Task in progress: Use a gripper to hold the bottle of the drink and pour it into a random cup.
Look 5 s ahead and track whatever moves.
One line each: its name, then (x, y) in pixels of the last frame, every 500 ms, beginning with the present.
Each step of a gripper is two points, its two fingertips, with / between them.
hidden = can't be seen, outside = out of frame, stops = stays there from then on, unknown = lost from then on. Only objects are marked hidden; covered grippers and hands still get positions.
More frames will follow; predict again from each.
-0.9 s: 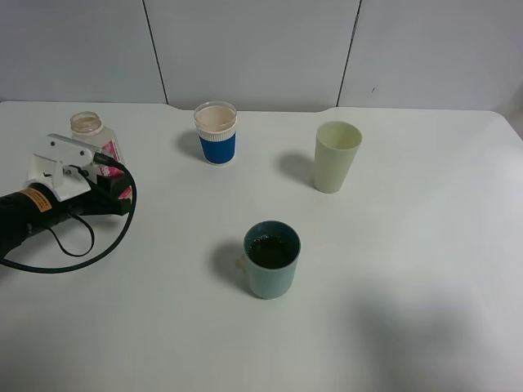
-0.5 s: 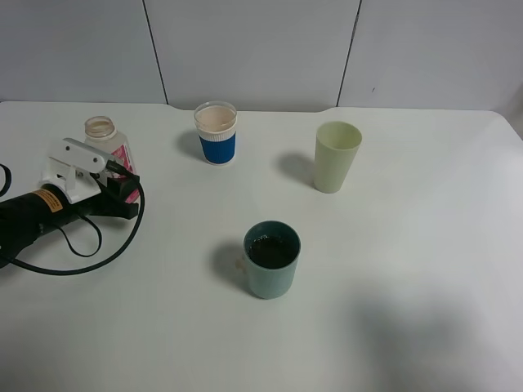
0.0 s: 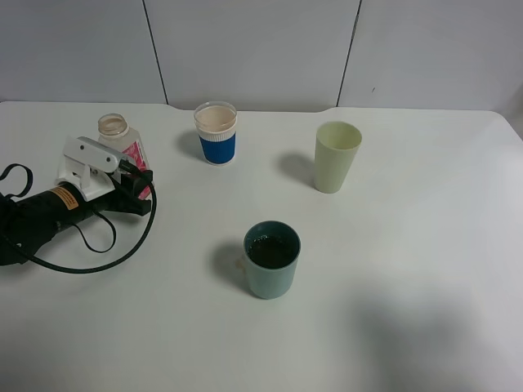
black gripper: (152, 206)/(141, 176) (155, 202)/(140, 174) (164, 177)/(136, 159) (155, 139)/(132, 131) (118, 78)/(99, 70) (57, 6)/(41, 1) outside outside outside outside outside

